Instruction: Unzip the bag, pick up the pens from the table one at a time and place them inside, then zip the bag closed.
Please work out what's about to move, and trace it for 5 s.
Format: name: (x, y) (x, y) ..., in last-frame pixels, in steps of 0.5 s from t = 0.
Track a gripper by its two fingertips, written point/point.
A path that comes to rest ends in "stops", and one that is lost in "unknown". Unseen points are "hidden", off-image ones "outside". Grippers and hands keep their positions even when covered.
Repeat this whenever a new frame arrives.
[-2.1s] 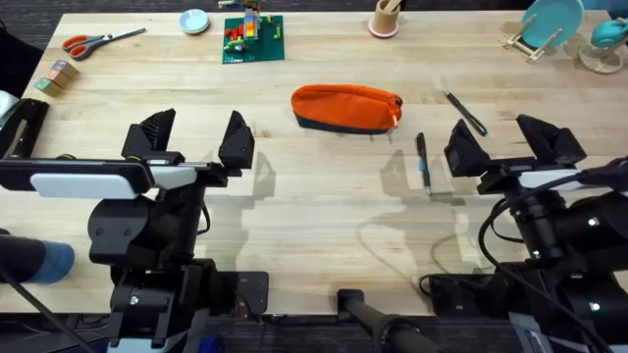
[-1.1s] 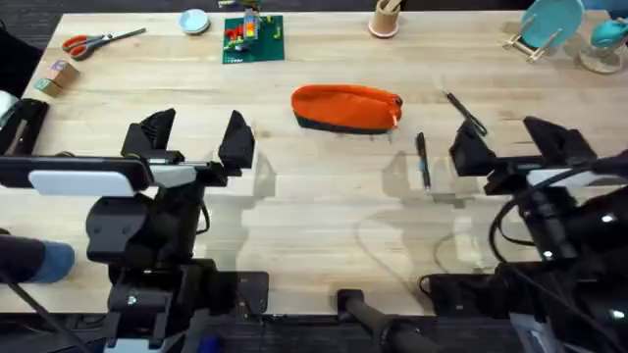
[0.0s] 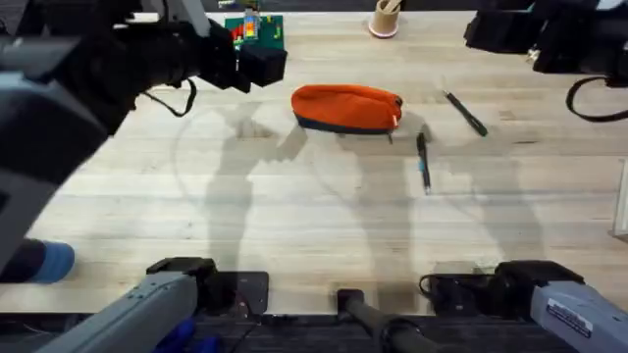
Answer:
robot's left gripper: (232, 33)/(278, 52) (269, 33)/(300, 75) (273, 36)/(295, 77) (277, 42)/(295, 80) (275, 40)/(294, 79) (284, 55)/(298, 92) (299, 72)/(310, 106) (306, 78)/(317, 112) (305, 82)/(314, 108) (310, 95)/(310, 95) (310, 94)/(310, 94)
robot's right gripper: (473, 29)/(527, 34) (464, 35)/(513, 42) (464, 35)/(513, 41) (464, 35)/(513, 42) (464, 35)/(513, 42) (464, 35)/(513, 42) (464, 35)/(513, 42) (464, 35)/(513, 42) (464, 35)/(513, 42) (464, 35)/(513, 42) (466, 30)/(509, 50)

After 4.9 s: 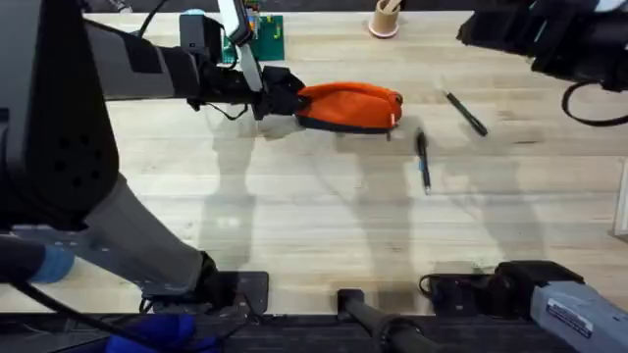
robot's right gripper: (465, 32)/(511, 45) (454, 50)/(490, 77) (449, 71)/(484, 98) (449, 71)/(484, 98) (418, 92)/(459, 109) (394, 104)/(438, 114) (385, 104)/(428, 112) (372, 103)/(417, 106) (373, 103)/(419, 105) (369, 106)/(413, 109) (371, 108)/(404, 111)

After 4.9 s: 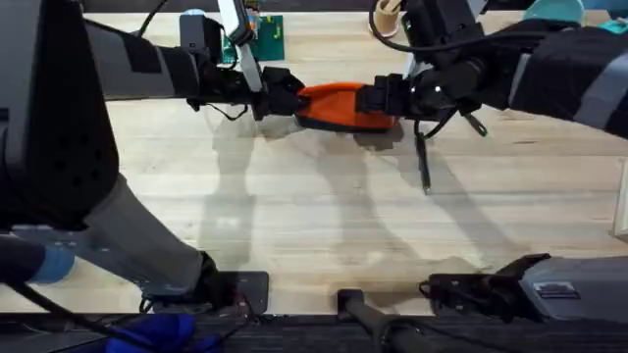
orange zippered pencil bag: (346, 108) (346, 108) (345, 108) (345, 108) (345, 106) (348, 102) (349, 100) (351, 95) stops
robot's right gripper: (369, 108)/(406, 112) (383, 108)/(396, 110) (390, 109)/(390, 109) (391, 108)/(391, 108) (392, 104)/(393, 104) (396, 95)/(396, 95) (399, 87)/(399, 87) (399, 71)/(399, 71) (399, 53)/(399, 53) (400, 47)/(400, 47) (402, 54)/(402, 54)

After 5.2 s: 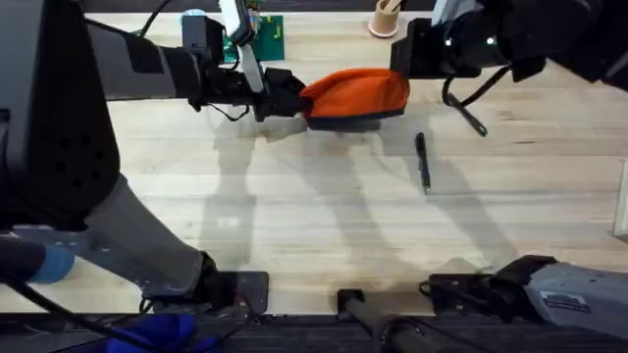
orange zippered pencil bag: (353, 96) (352, 100) (351, 98) (360, 87) (354, 105) (352, 110) stops
robot's right gripper: (403, 62)/(403, 62) (403, 71)/(403, 71) (402, 66)/(402, 66) (410, 41)/(410, 41) outside outside (434, 7)/(499, 15) (428, 24)/(478, 34) (408, 31)/(455, 43) (400, 37)/(445, 48) (400, 38)/(445, 50)

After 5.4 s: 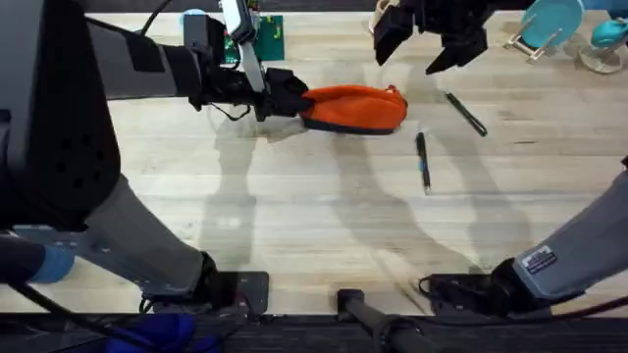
robot's right gripper: (384, 59)/(427, 68) (379, 71)/(421, 79) (374, 81)/(414, 90) (371, 85)/(411, 94) (379, 88)/(397, 92) (389, 90)/(389, 90) (389, 90)/(389, 90) (376, 83)/(376, 83) (357, 78)/(358, 78) (337, 75)/(337, 75) (317, 70)/(317, 70)

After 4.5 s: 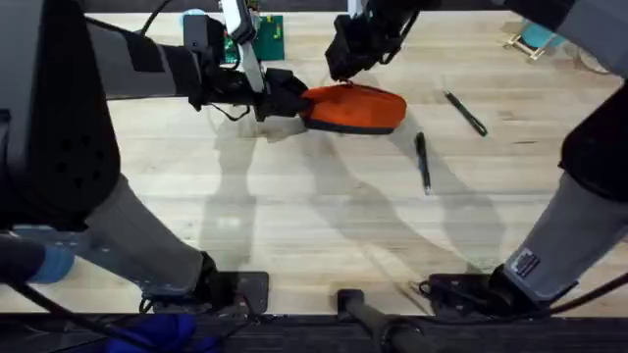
robot's left gripper: (312, 97)/(312, 97) (312, 97)/(312, 97) (309, 96)/(309, 96) (309, 96)/(309, 96) (309, 96)/(309, 96) (309, 96)/(309, 96) (309, 96)/(309, 96) (309, 95)/(310, 97) (296, 80)/(310, 111) (271, 73)/(291, 105) (240, 75)/(273, 104)
robot's right gripper: (337, 75)/(337, 75) (317, 70)/(317, 70) (304, 66)/(304, 66) (297, 69)/(297, 69) (289, 73)/(289, 73) (286, 62)/(302, 61) (302, 43)/(341, 49) (306, 42)/(345, 50) (306, 42)/(345, 50) (307, 41)/(346, 49) (308, 23)/(349, 31)

